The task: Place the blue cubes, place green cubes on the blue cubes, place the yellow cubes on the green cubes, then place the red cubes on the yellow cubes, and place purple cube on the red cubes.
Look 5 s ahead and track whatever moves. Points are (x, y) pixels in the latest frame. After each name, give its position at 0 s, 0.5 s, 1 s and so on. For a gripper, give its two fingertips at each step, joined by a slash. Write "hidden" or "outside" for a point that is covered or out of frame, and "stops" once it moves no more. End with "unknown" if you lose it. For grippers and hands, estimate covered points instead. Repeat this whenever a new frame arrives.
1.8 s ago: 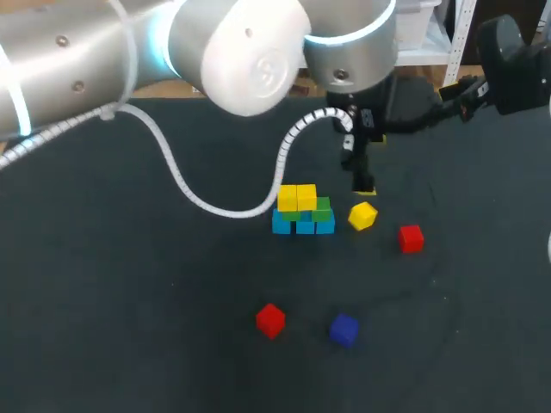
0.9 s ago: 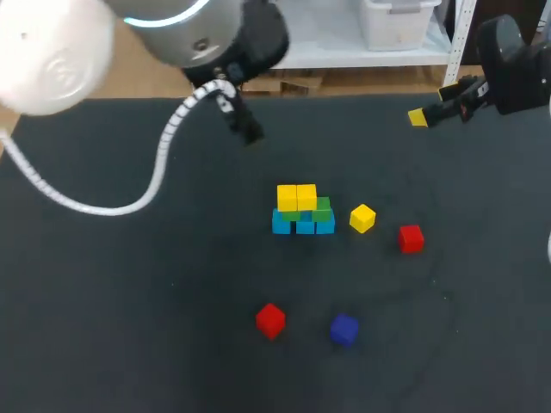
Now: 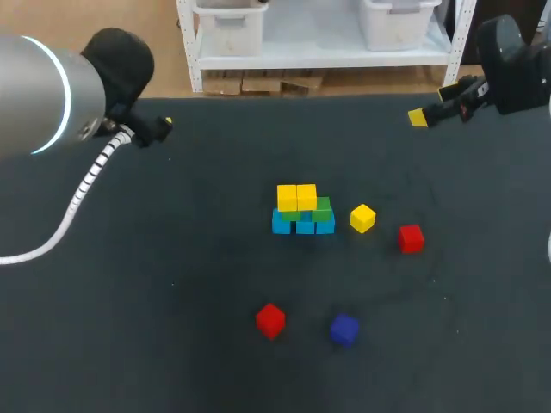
yellow cube: (362, 219) (362, 219) (362, 219) (362, 219) (362, 219) (362, 219) (362, 219) (362, 219) (361, 212) (359, 204) (343, 195)
robot's left gripper: (111, 82)/(160, 122) (113, 71)/(161, 109) stops
robot's right gripper: (414, 119)/(441, 97) (414, 119)/(441, 97) (414, 119)/(441, 97) (414, 119)/(441, 97) (389, 176)/(407, 142) (365, 224)/(389, 189) (359, 237)/(384, 204) (359, 235)/(375, 214) (373, 229)/(380, 217) (377, 213)/(377, 198) (354, 205)/(350, 190)

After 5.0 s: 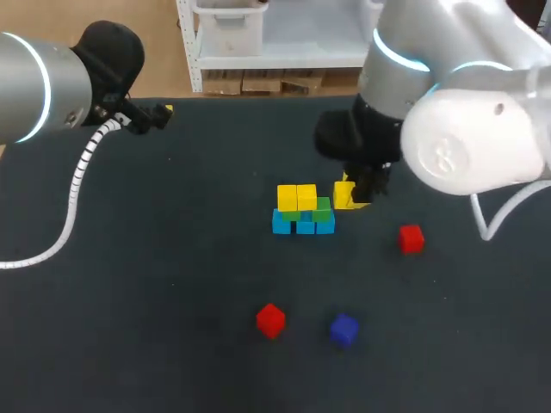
yellow cube: (343, 195) (336, 200) (331, 200) (331, 195) (328, 194) stops
robot's right gripper: (354, 205)/(350, 190) (345, 210)/(341, 195) (340, 209)/(336, 194) (339, 205)/(335, 190) (336, 202)/(332, 187) (335, 202)/(331, 188) (334, 204)/(330, 190) (339, 215)/(330, 181) (335, 205)/(331, 191) (335, 205)/(330, 190) (336, 210)/(328, 184)

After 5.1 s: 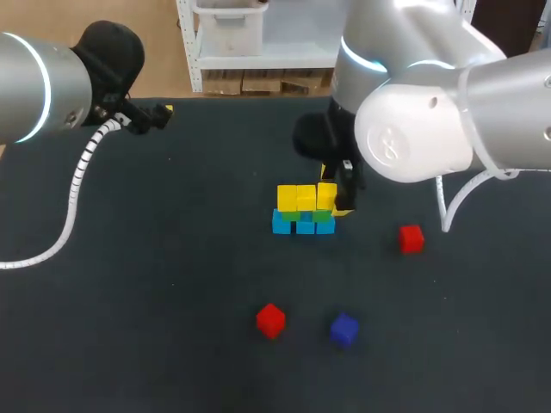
red cube: (412, 238) (412, 238) (412, 238) (412, 238) (412, 238) (411, 239) (401, 232) (376, 213) (351, 194) (331, 182) (321, 180)
robot's right gripper: (337, 212)/(328, 180) (343, 208)/(335, 177) (363, 204)/(356, 165) (395, 229)/(389, 188) (419, 252)/(410, 208) (418, 262)/(408, 219) (413, 247)/(409, 231) (407, 214)/(406, 199) (362, 191)/(359, 175) (329, 185)/(326, 170) (320, 185)/(317, 171)

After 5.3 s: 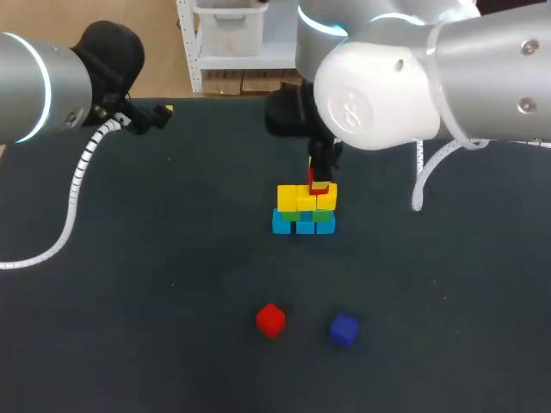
robot's right gripper: (319, 186)/(317, 172) (317, 188)/(315, 175) (317, 189)/(314, 173) (319, 193)/(314, 163) (316, 188)/(313, 170) (318, 183)/(314, 142) (354, 149)/(357, 109) (390, 139)/(402, 102) (421, 135)/(443, 105) (432, 133)/(457, 105) (434, 134)/(458, 105)

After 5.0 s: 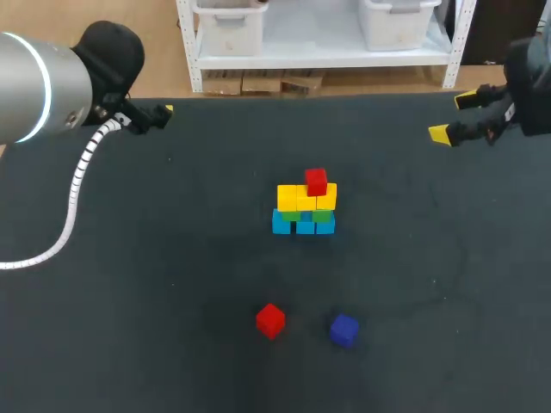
red cube: (270, 321) (270, 321) (270, 321) (270, 321) (270, 321) (270, 321) (270, 321) (270, 321) (270, 321) (270, 321) (266, 310)
robot's left gripper: (118, 73)/(163, 110) (119, 70)/(164, 109) (175, 115)/(207, 163) (210, 179)/(247, 221) (229, 218)/(266, 257) (239, 232)/(272, 271) (239, 230)/(272, 268) (254, 256)/(290, 292) (248, 287)/(290, 323) (246, 304)/(286, 338) (254, 310)/(272, 326)

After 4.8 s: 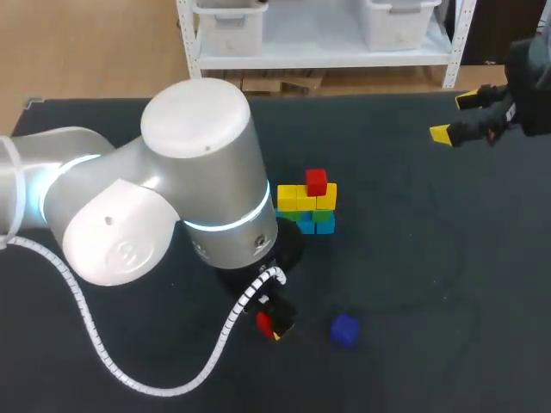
red cube: (269, 322) (260, 293) (252, 261) (248, 218) (252, 183) (284, 176) (287, 175) (292, 178) (297, 180) (298, 183) (295, 188)
robot's left gripper: (248, 307)/(279, 333) (258, 302)/(271, 315) (234, 254)/(244, 270) (240, 207)/(243, 225) (246, 172)/(245, 188) (279, 166)/(278, 180) (281, 166)/(281, 179) (288, 170)/(288, 184) (291, 171)/(291, 184) (292, 174)/(292, 187) (292, 172)/(292, 191)

